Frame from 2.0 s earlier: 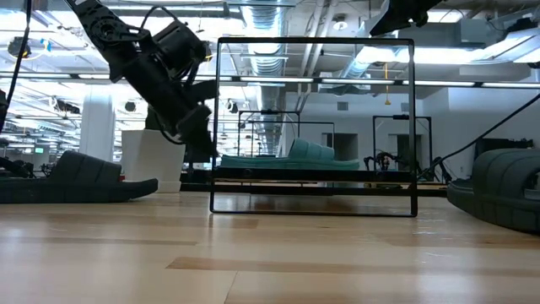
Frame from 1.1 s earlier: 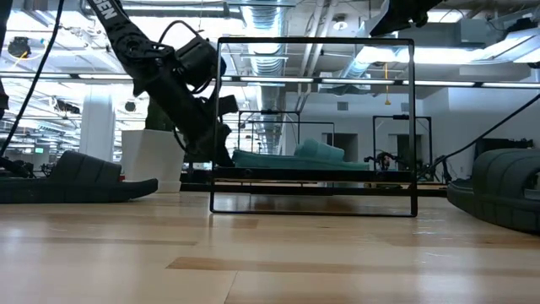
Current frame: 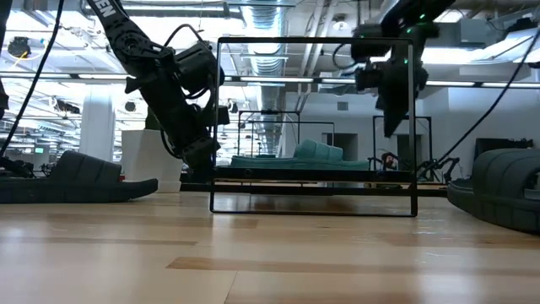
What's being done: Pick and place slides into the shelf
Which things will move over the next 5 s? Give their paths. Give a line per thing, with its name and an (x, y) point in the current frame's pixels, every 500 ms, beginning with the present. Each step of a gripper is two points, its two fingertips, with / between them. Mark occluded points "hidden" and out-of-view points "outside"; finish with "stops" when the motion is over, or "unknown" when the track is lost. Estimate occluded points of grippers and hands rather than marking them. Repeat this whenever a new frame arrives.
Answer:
robot's left gripper: (214, 179)/(214, 179) (215, 179)/(215, 179) (215, 179)/(215, 179) (216, 178)/(216, 178) (216, 176)/(216, 176) (225, 128)/(225, 128) (202, 69)/(202, 69) (196, 49)/(196, 49) (201, 32)/(201, 32) stops
robot's right gripper: (387, 138)/(387, 138) (393, 170)/(393, 170) (372, 172)/(372, 172) (368, 173)/(368, 173) (372, 153)/(372, 153) (346, 71)/(346, 71) (369, 95)/(369, 95) (384, 115)/(384, 115) (421, 124)/(421, 124) (525, 79)/(525, 79) outside

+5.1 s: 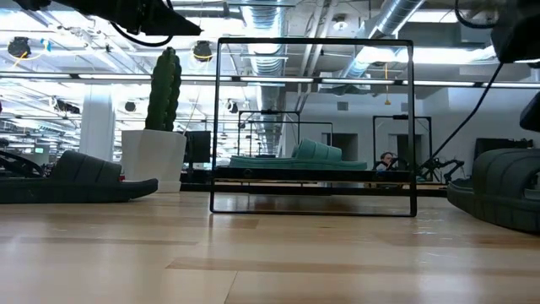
black slide sandal: (510, 193) (509, 193) (503, 192) (492, 192) (482, 192) (481, 192) (480, 192) (473, 192) (474, 192) (478, 192) (481, 192)

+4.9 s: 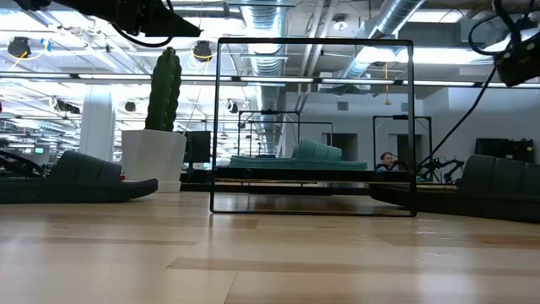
robot's right gripper: outside outside outside outside outside outside outside outside outside (487, 127)/(472, 119) (490, 132)/(476, 125)

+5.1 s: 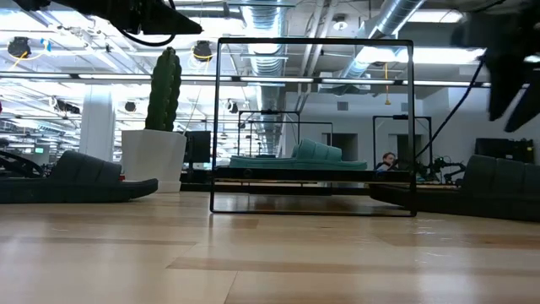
black slide sandal: (481, 191) (481, 191) (481, 191) (481, 191) (472, 191) stops
robot's right gripper: (508, 131)/(493, 124) outside outside outside outside outside outside outside outside outside outside

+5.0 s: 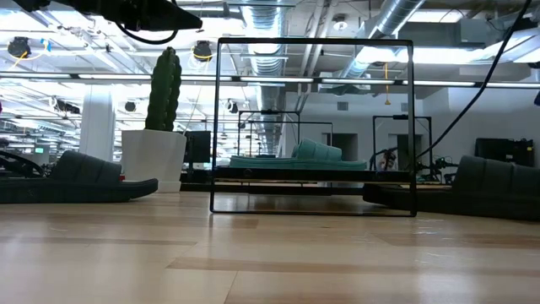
black slide sandal: (471, 191) (509, 186) (489, 137) (430, 92) (394, 61) (371, 38) (341, 46) (319, 85) (314, 76) (309, 106) (305, 122)
robot's left gripper: (202, 24)/(202, 24) (202, 24)/(202, 24) (202, 24)/(202, 24) (202, 24)/(202, 24) (202, 24)/(202, 24) (202, 24)/(202, 24) (201, 30)/(201, 30) (197, 43)/(197, 43) (196, 45)/(196, 45) stops
robot's right gripper: outside outside outside (487, 101)/(487, 101) (436, 72)/(436, 72) (423, 51)/(423, 50) (385, 55)/(385, 55) (375, 91)/(375, 90) (384, 80)/(384, 80) (380, 104)/(379, 104) (374, 118)/(373, 118)

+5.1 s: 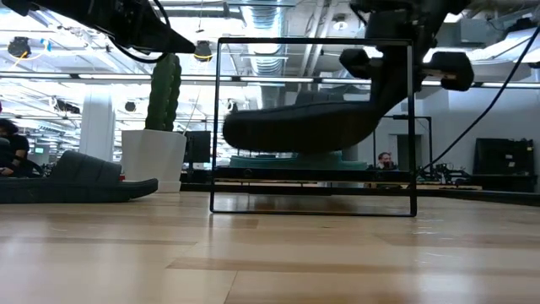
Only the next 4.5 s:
black slide sandal: (304, 125) (305, 128) (310, 131) (310, 138) (310, 146) (307, 155) stops
robot's left gripper: (195, 49)/(195, 49) (195, 49)/(195, 49) (195, 49)/(195, 49) (195, 49)/(195, 49) (194, 51)/(194, 51) (194, 51)/(194, 51) (194, 52)/(194, 52) (187, 23)/(187, 23) (138, 26)/(138, 26) (117, 18)/(117, 18)
robot's right gripper: (373, 119)/(373, 119) (371, 121)/(371, 121) (378, 124)/(375, 124) (380, 124)/(374, 123) (389, 160)/(377, 158) (387, 161)/(368, 157) (404, 159)/(381, 157) (378, 98)/(371, 103) (387, 44)/(385, 51) (400, 80)/(394, 83)

